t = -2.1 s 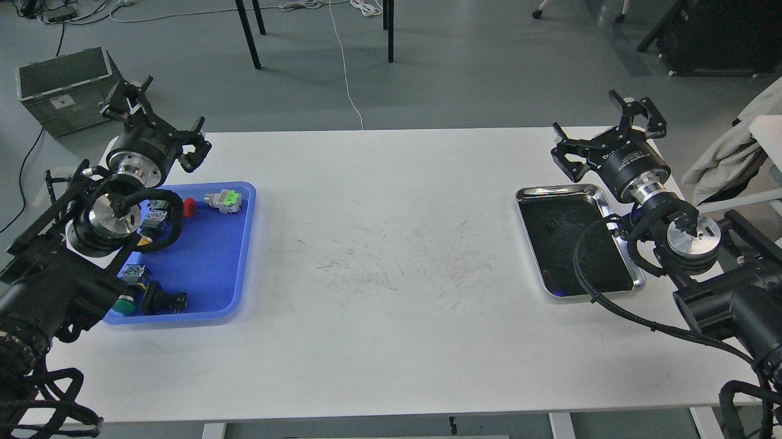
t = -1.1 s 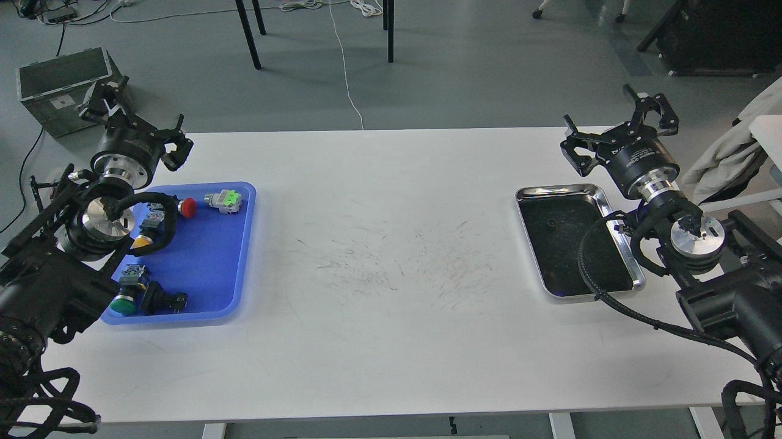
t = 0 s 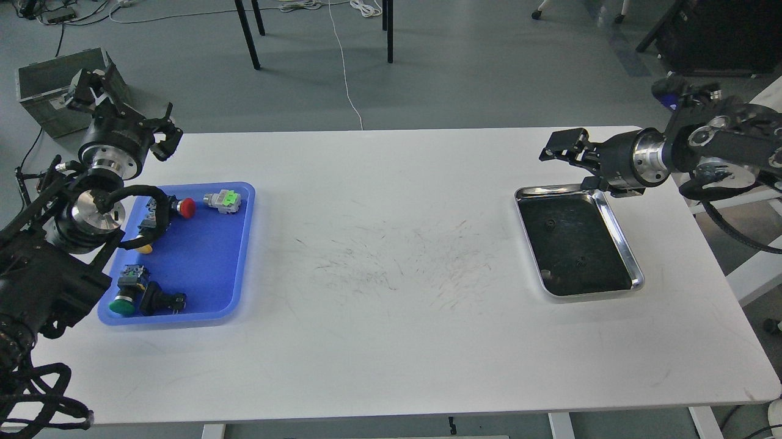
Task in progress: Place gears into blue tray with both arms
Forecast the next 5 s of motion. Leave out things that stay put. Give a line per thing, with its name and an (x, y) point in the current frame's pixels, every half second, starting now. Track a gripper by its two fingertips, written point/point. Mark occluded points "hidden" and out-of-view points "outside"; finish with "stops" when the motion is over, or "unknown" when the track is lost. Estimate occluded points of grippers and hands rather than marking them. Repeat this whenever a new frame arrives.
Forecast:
small black gear: (549, 226) (549, 226) hidden hidden hidden hidden hidden hidden (373, 264) stops
robot's left gripper: (116, 69)/(170, 103) (113, 68)/(167, 103) (109, 67)/(163, 101) (109, 67)/(163, 101) (106, 66)/(161, 100) (100, 63)/(156, 97) (95, 62)/(151, 96) (96, 62)/(152, 96) (98, 60)/(155, 95) (92, 57)/(148, 93) (125, 31)/(175, 74)
robot's right gripper: (546, 152)/(581, 182) (544, 213)/(591, 212) (538, 225)/(579, 223) (545, 226)/(565, 225) (558, 217)/(558, 217) (447, 117)/(448, 117) (391, 172)/(392, 173) (377, 247)/(378, 247) (361, 257)/(394, 267) (361, 165)/(393, 188) (486, 35)/(473, 87)

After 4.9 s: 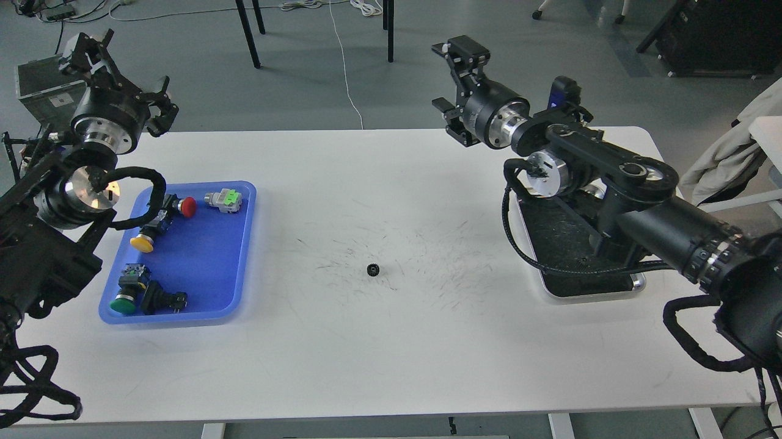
small black gear: (373, 270) (373, 270) (373, 270) (373, 270) (373, 270) (374, 271) (375, 252) hidden hidden hidden hidden
robot's left gripper: (116, 34)/(167, 76) (236, 17)/(258, 74) (381, 202)/(350, 197) (408, 279)/(377, 247) (397, 275)/(373, 253) (392, 273)/(379, 261) (386, 259)/(384, 257) (321, 139)/(318, 137) (214, 189)/(211, 188) (211, 219)/(207, 219) (216, 224)/(194, 222)
robot's right gripper: (453, 44)/(447, 94) (651, 91)/(598, 122) (672, 115)/(616, 140) (668, 126)/(613, 151) (664, 128)/(610, 153) (665, 125)/(610, 151) (667, 125)/(612, 150) (667, 123)/(613, 149) (674, 118)/(618, 145) (681, 117)/(625, 144) (685, 116)/(628, 142)

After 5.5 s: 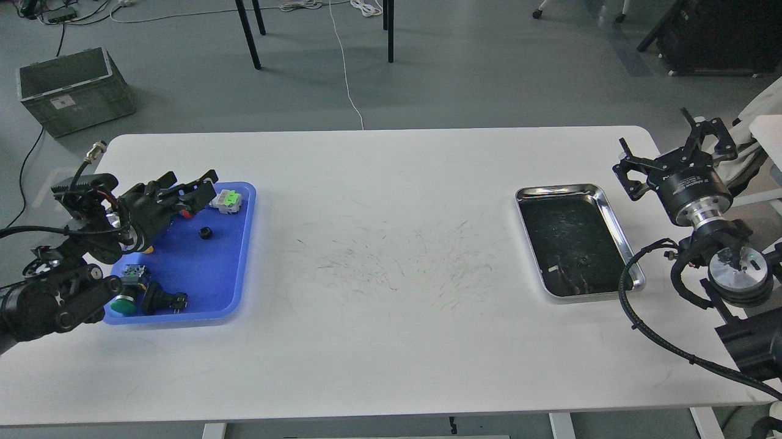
robot's left gripper: (218, 184)/(178, 186) (176, 19)/(179, 65) (194, 32)/(228, 80) (182, 50)/(221, 94) (176, 52)/(215, 96) (177, 53)/(216, 97) (176, 53)/(215, 97) (176, 53)/(215, 97) (175, 52)/(215, 96) (176, 48)/(216, 93) (171, 46)/(211, 91)
robot's right gripper: (685, 113)/(629, 140) (686, 59)/(629, 98) (575, 94)/(587, 142) (586, 232)/(635, 233) (580, 259)/(626, 257) (572, 262)/(602, 259) (584, 267)/(605, 265) (589, 265)/(589, 265) (579, 236)/(579, 235) (457, 141)/(458, 141) (372, 163)/(373, 163)

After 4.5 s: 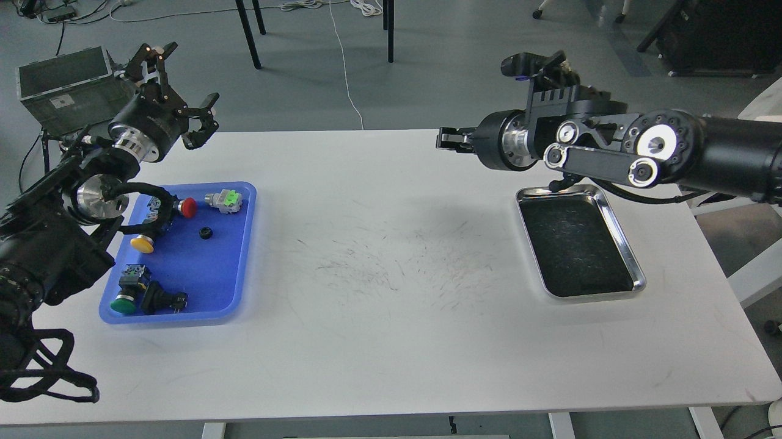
robot's left gripper: (176, 48)/(216, 93) (171, 46)/(211, 91) (169, 45)/(210, 90) (171, 45)/(212, 90) (175, 46)/(214, 92) (176, 12)/(215, 62) outside/(304, 48) (373, 184)/(338, 180) (382, 271)/(350, 242) (371, 273)/(343, 250) (361, 262)/(359, 261)
robot's right gripper: (453, 142)/(453, 142) (370, 164)/(371, 164) (355, 253)/(357, 254) (361, 273)/(379, 276) (364, 197)/(400, 215) (401, 59)/(412, 107) (646, 62)/(597, 100) (687, 139)/(632, 165) (667, 137)/(614, 165) stops

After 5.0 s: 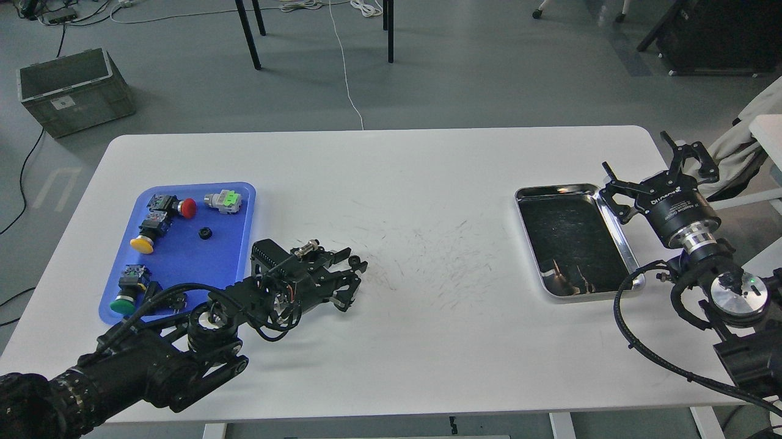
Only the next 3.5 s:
small black gear: (354, 261) hidden hidden hidden hidden hidden (202, 262) (202, 262)
robot's left gripper: (361, 262)/(359, 261) (345, 209)/(344, 208) (224, 190)/(222, 189) (218, 245)/(215, 245) (214, 258)/(190, 253) (220, 222)/(178, 215) (193, 36)/(188, 80) (209, 53)/(241, 97)
robot's right gripper: (664, 136)/(611, 163) (665, 125)/(610, 152) (663, 121)/(609, 149) (665, 121)/(611, 150) (666, 122)/(612, 150) (667, 115)/(611, 144) (670, 89)/(612, 120) (668, 86)/(611, 117)

